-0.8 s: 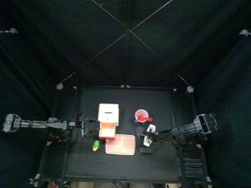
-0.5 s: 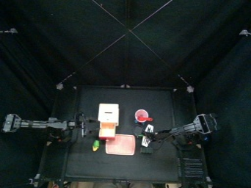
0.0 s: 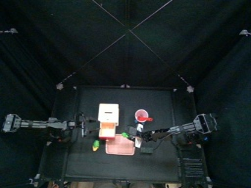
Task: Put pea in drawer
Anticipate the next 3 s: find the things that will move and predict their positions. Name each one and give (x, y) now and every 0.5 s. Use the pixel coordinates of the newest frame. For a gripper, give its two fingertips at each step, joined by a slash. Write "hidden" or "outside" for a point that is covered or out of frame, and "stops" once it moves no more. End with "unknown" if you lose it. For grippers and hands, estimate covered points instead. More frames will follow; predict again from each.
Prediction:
green toy pea pod: (126, 135) (114, 130) (111, 130) (107, 131) (107, 131) (107, 131) (108, 133)
right gripper: (125, 137)/(125, 134) (114, 131)/(113, 128) (111, 132)/(110, 129) (108, 133)/(107, 129) stops

